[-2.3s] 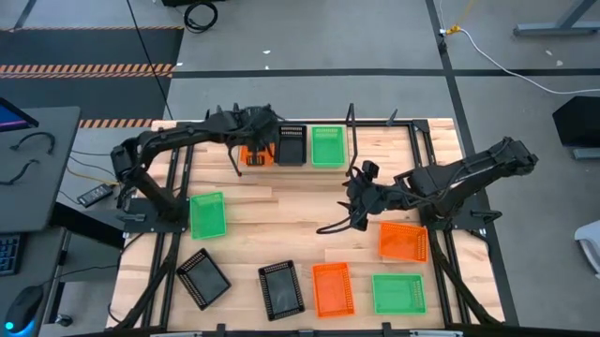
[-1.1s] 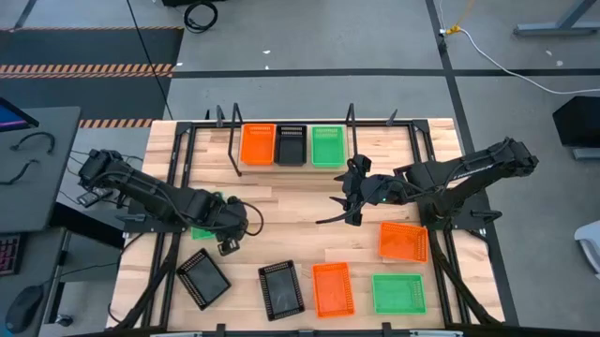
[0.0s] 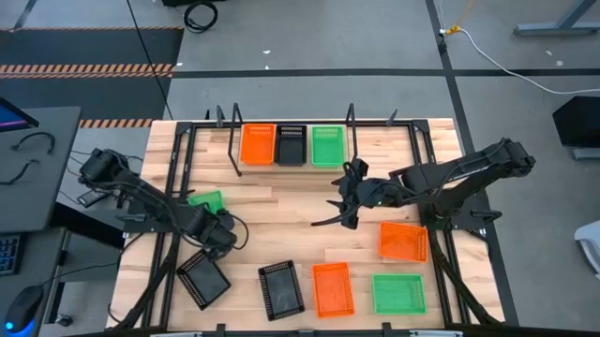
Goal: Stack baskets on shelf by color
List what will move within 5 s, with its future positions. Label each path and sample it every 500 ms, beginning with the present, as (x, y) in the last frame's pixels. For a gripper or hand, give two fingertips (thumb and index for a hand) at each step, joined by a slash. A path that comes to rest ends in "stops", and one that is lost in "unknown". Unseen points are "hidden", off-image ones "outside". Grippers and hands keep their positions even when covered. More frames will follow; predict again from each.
green basket: (208, 213) (210, 213) (223, 213) (267, 173) (305, 148) (327, 137) (329, 135) (328, 139) (327, 142) stops
robot's left gripper: (214, 233)/(215, 238) (220, 237)/(220, 237) (233, 236)/(233, 236) (273, 200)/(273, 200) (307, 173)/(307, 173) (329, 157)/(329, 157) (329, 155)/(329, 155) (328, 155)/(328, 157) (329, 152)/(329, 158) (328, 153)/(328, 159) (320, 176)/(320, 179)
robot's right gripper: (327, 201)/(331, 184) (327, 202)/(330, 185) (325, 199)/(330, 182) (324, 198)/(328, 181) (341, 200)/(345, 184) (343, 199)/(348, 183) (343, 195)/(348, 179) stops

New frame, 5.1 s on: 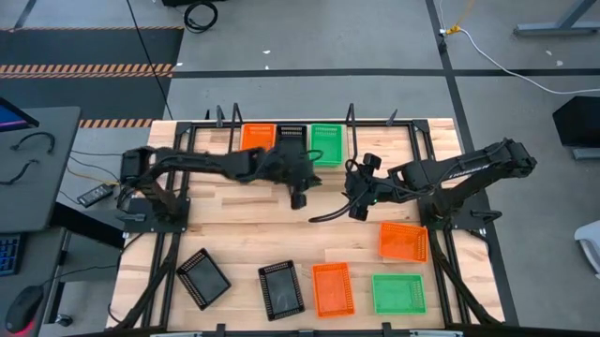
orange basket: (403, 242) (403, 242) (403, 242) (402, 242) (399, 240) (375, 221) (341, 203) (305, 186) (268, 161) (254, 142) (253, 138)
robot's left gripper: (321, 180)/(321, 183) (299, 184)/(299, 186) (291, 180)/(291, 184) (286, 172)/(286, 176) (286, 174)/(286, 178) (286, 176)/(286, 180) (285, 179)/(285, 182) (281, 171)/(281, 173) (264, 165)/(265, 167) (242, 156)/(242, 158) (237, 147)/(238, 148)
robot's right gripper: (342, 193)/(347, 177) (346, 203)/(351, 188) (374, 226)/(386, 219) (372, 244)/(385, 237) (372, 244)/(382, 237) (361, 233)/(361, 233) (322, 226)/(323, 225) (303, 210)/(303, 210) (269, 185)/(269, 185) (252, 165)/(252, 165) (256, 159)/(256, 159)

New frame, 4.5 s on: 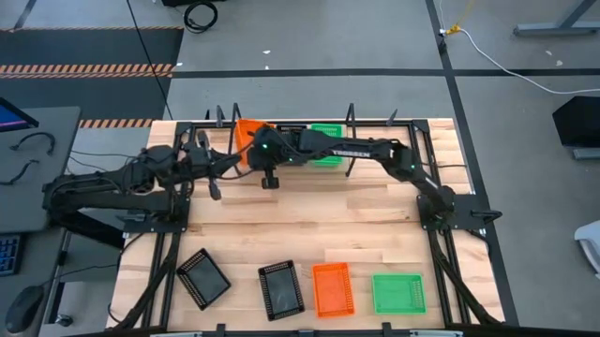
robot's right gripper: (252, 165)/(252, 165) (256, 159)/(256, 159) (253, 150)/(253, 150) (257, 152)/(257, 152) (261, 153)/(261, 152) (259, 162)/(258, 154) (257, 155)/(257, 155) (256, 153)/(256, 152) (262, 155)/(262, 155) (260, 163)/(258, 155) (260, 165)/(257, 153)

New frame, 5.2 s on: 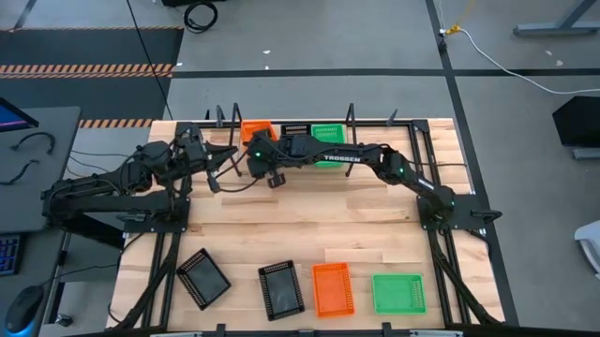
orange basket: (262, 144) (262, 144) (262, 145) (262, 147) (262, 147) (260, 147) (257, 148) stops
robot's right gripper: (259, 161)/(258, 158) (261, 159)/(261, 158) (260, 162)/(258, 157) (262, 163)/(260, 152) (268, 171)/(266, 161) (260, 166)/(259, 162) (253, 165)/(253, 164) (249, 167)/(249, 160) (251, 158)/(253, 150) (262, 154)/(264, 147) (262, 149)/(264, 141)

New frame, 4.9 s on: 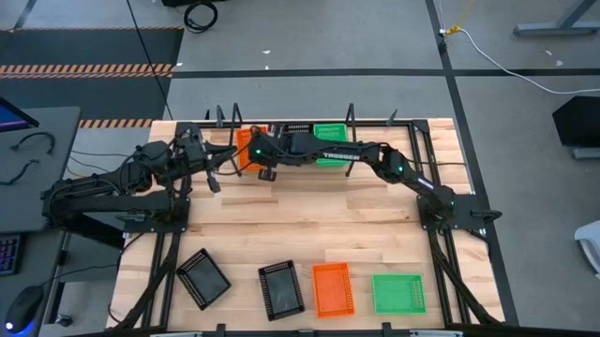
black basket: (281, 290) (281, 290) (281, 290) (281, 284) (280, 271) (280, 247) (280, 232) (280, 231) (280, 230) (280, 224) (282, 197)
robot's left gripper: (237, 146)/(238, 149) (238, 148)/(238, 150) (239, 164)/(240, 166) (243, 178)/(244, 180) stops
robot's right gripper: (262, 154)/(264, 146) (280, 182)/(281, 174) (282, 251)/(280, 242) (278, 276)/(276, 267) (276, 265)/(274, 256) (280, 228)/(280, 220) (276, 242)/(276, 233) (273, 262)/(274, 249) (276, 267)/(277, 252) (279, 249)/(279, 247) (281, 222)/(281, 222)

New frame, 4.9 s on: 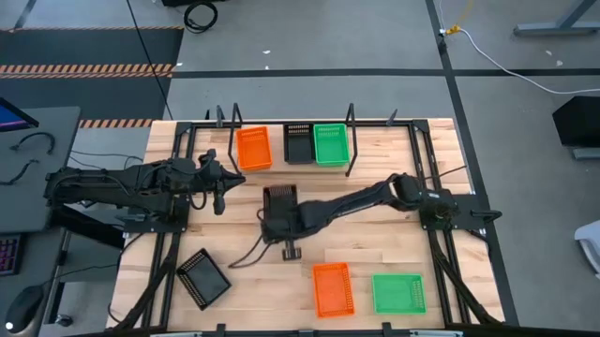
black basket: (280, 209) (286, 164) (291, 139) (295, 133) (297, 140) (297, 141) (297, 143) stops
human hand: outside outside outside outside outside outside outside outside outside (57, 46)/(54, 52) (116, 44)/(112, 50)
robot's right gripper: (282, 232)/(282, 231) (286, 181)/(286, 180) (292, 152)/(292, 151) (299, 154)/(299, 154) (297, 159)/(297, 158) (297, 162)/(297, 154) (296, 159)/(296, 151) (294, 162)/(293, 160) (291, 167)/(291, 166) (291, 165)/(291, 164) (288, 158)/(288, 151)

